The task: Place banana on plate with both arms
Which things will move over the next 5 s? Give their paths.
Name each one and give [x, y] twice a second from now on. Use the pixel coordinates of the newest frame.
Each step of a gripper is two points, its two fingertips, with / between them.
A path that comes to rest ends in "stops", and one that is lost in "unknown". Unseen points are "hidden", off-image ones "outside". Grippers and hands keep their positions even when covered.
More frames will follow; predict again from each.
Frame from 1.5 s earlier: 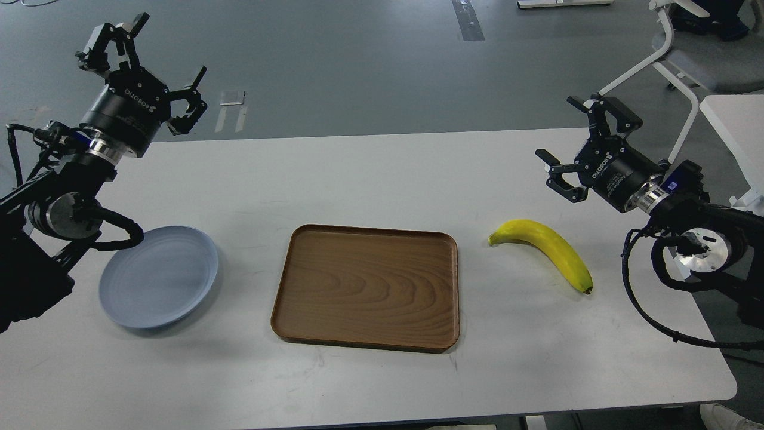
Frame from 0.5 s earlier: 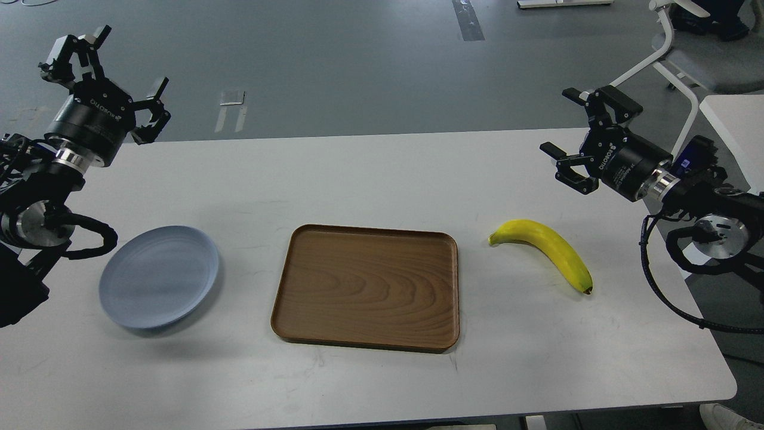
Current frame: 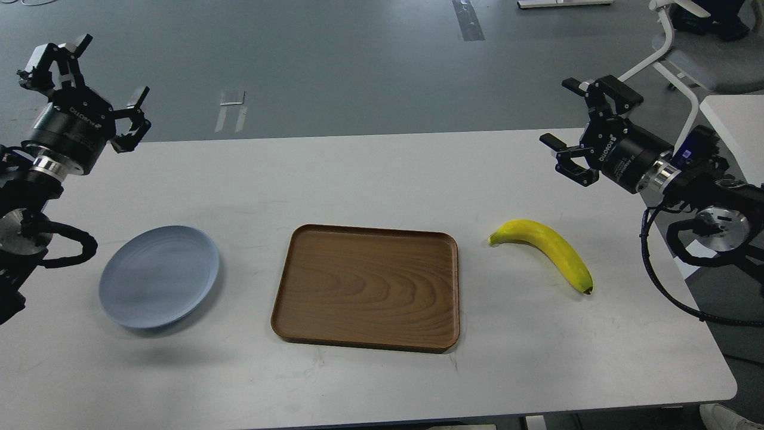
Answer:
light blue plate: [159, 277] [159, 277] [159, 277] [159, 277] [159, 277] [157, 277] [159, 280] [186, 214] [266, 217] [362, 264] [372, 271]
robot's left gripper: [86, 43]/[139, 89] [129, 34]/[168, 87] [205, 158]/[178, 167] [119, 246]/[75, 239] [111, 273]/[67, 274] [102, 285]/[102, 285] [107, 281]/[107, 281] [129, 216]/[129, 216] [281, 184]/[281, 184] [349, 235]/[349, 235] [335, 237]/[335, 237]
robot's right gripper: [571, 85]/[547, 136] [574, 89]/[551, 139] [570, 100]/[548, 150] [570, 106]/[549, 155] [571, 110]/[550, 159] [571, 115]/[550, 163] [571, 118]/[550, 166] [572, 117]/[550, 165] [574, 117]/[553, 165] [617, 124]/[594, 172] [620, 124]/[597, 172]

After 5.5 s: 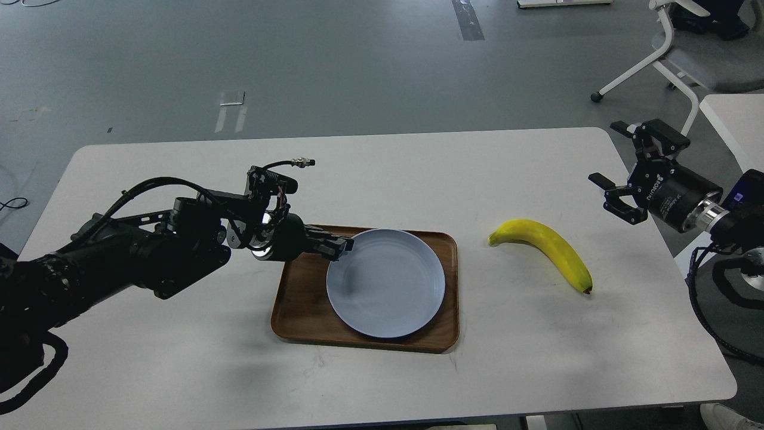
yellow banana: [547, 247] [547, 247] [547, 247] [547, 247] [547, 247] [547, 247] [518, 209] [401, 224] [393, 248] [393, 255] [392, 261]
robot's left gripper: [362, 254]/[331, 239] [346, 111]/[326, 136] [187, 51]/[226, 97] [182, 53]/[221, 100] [180, 54]/[219, 100] [182, 55]/[221, 101] [181, 55]/[220, 101] [183, 55]/[221, 101] [170, 52]/[209, 99] [170, 52]/[209, 99] [183, 59]/[220, 105]
robot's right gripper: [619, 126]/[596, 174] [621, 128]/[599, 176] [605, 154]/[598, 199] [571, 200]/[604, 210] [538, 234]/[576, 225] [554, 250]/[554, 250] [526, 209]/[526, 209] [409, 230]/[409, 230] [397, 257]/[407, 251] [382, 259]/[416, 242] [442, 80]/[460, 114]

